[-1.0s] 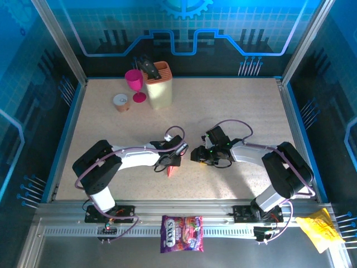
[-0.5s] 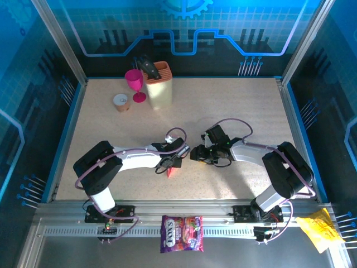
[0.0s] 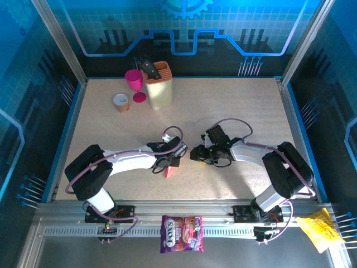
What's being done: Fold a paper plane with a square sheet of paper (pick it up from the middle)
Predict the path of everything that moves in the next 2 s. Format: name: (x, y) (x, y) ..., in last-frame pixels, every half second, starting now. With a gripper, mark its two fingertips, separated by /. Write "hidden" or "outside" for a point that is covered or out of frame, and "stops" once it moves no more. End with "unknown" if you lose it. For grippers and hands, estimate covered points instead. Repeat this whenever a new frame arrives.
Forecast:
robot's left gripper: (167, 157)/(175, 158) (165, 154)/(175, 155) (144, 134)/(163, 131) (111, 123)/(131, 116) (104, 130)/(124, 125)
robot's right gripper: (191, 158)/(198, 160) (191, 158)/(198, 160) (195, 144)/(212, 147) (239, 123)/(259, 129) (236, 134)/(255, 133)

